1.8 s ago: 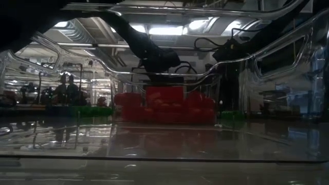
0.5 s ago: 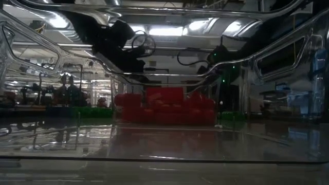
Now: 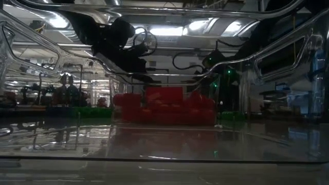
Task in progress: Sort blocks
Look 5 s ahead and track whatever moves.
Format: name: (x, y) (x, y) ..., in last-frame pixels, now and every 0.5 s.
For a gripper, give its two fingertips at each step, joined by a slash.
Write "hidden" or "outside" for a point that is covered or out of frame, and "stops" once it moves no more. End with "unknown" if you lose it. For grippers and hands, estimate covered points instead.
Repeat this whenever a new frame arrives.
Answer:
robot's left gripper: (153, 82)/(153, 82) (154, 82)/(154, 82) (154, 82)/(154, 82) (154, 82)/(154, 82) (154, 82)/(154, 82) (154, 82)/(154, 82) (154, 82)/(154, 82) (154, 82)/(154, 82) (159, 75)/(159, 75) (162, 92)/(162, 92) (165, 103)/(165, 103)
robot's right gripper: (184, 105)/(185, 102) (187, 110)/(186, 106) (189, 110)/(188, 108) (185, 109)/(184, 107) (183, 108)/(183, 108) (180, 100)/(179, 98) (177, 106)/(176, 103) (184, 111)/(184, 105) (189, 92)/(188, 87) (196, 98)/(195, 94) (199, 101)/(198, 97)

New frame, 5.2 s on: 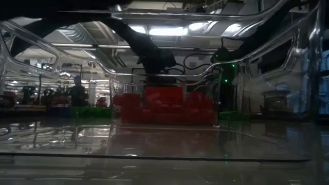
robot's left gripper: (166, 107)/(166, 107) (164, 111)/(164, 111) (179, 110)/(179, 110) (182, 109)/(182, 109) (176, 110)/(176, 110) (176, 111)/(176, 111) (177, 111)/(177, 111) (176, 112)/(176, 112) (176, 112)/(176, 112) (177, 111)/(177, 111) (176, 100)/(176, 100)
robot's right gripper: (199, 101)/(197, 96) (198, 100)/(197, 96) (198, 100)/(197, 96) (204, 101)/(200, 99) (197, 105)/(194, 103) (189, 104)/(187, 105) (189, 106)/(188, 109) (189, 110)/(186, 111) (187, 113)/(186, 113) (186, 112)/(186, 112) (187, 102)/(187, 102)

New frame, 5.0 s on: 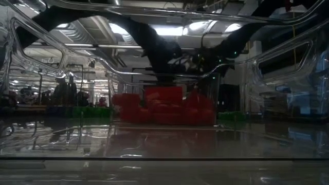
red toy block: hidden (189, 85) (178, 69) (175, 65) (175, 65) (180, 75) (181, 82) stops
robot's left gripper: (176, 100)/(176, 100) (162, 74)/(162, 74) (154, 60)/(154, 60) (159, 53)/(159, 53) (152, 51)/(152, 51) (129, 68)/(129, 68) (123, 58)/(123, 58) (119, 59)/(119, 59) (107, 65)/(112, 65) (87, 81)/(96, 82) (81, 101)/(92, 103)
robot's right gripper: (187, 102)/(187, 102) (193, 79)/(193, 79) (185, 69)/(185, 69) (178, 62)/(178, 62) (183, 58)/(183, 58) (187, 63)/(187, 63) (203, 68)/(191, 67) (229, 61)/(218, 60) (231, 75)/(225, 75) (231, 85)/(233, 80) (233, 88)/(239, 81)

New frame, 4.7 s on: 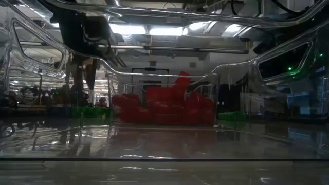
long green toy block: (88, 113) (88, 113) (90, 104) (93, 88) (104, 65) (128, 22) (141, 13) (133, 91) (124, 104) (117, 114) (117, 114)
robot's left gripper: (82, 89)/(92, 90) (78, 106)/(88, 109) (79, 115)/(88, 119) (81, 110)/(85, 112) (99, 70)/(103, 70) (129, 36)/(129, 29) (156, 23)/(155, 9) (169, 38)/(170, 28) (167, 45)/(171, 32) (124, 49)/(130, 48) (110, 76)/(114, 79)

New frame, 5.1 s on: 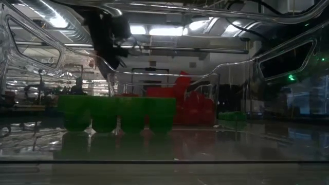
short green toy block: hidden hidden hidden hidden hidden hidden hidden (122, 61) (130, 30) (137, 20) (152, 43)
robot's left gripper: (110, 82)/(112, 85) (104, 99)/(103, 104) (106, 99)/(105, 104) (110, 104)/(109, 110) (111, 104)/(110, 109) (113, 109)/(113, 110) (116, 104)/(116, 104) (124, 58)/(124, 58) (132, 32)/(132, 32) (144, 6)/(144, 5) (158, 39)/(157, 37)

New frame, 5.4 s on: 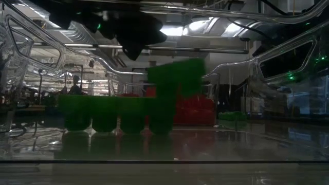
short green toy block: (177, 80) (217, 105) (220, 106) stops
robot's left gripper: (166, 39)/(162, 31) (164, 39)/(161, 27) (149, 46)/(154, 46) (106, 80)/(112, 81) (94, 86)/(101, 87) (82, 99)/(89, 101) (82, 103)/(88, 105) (80, 107)/(85, 109) stops

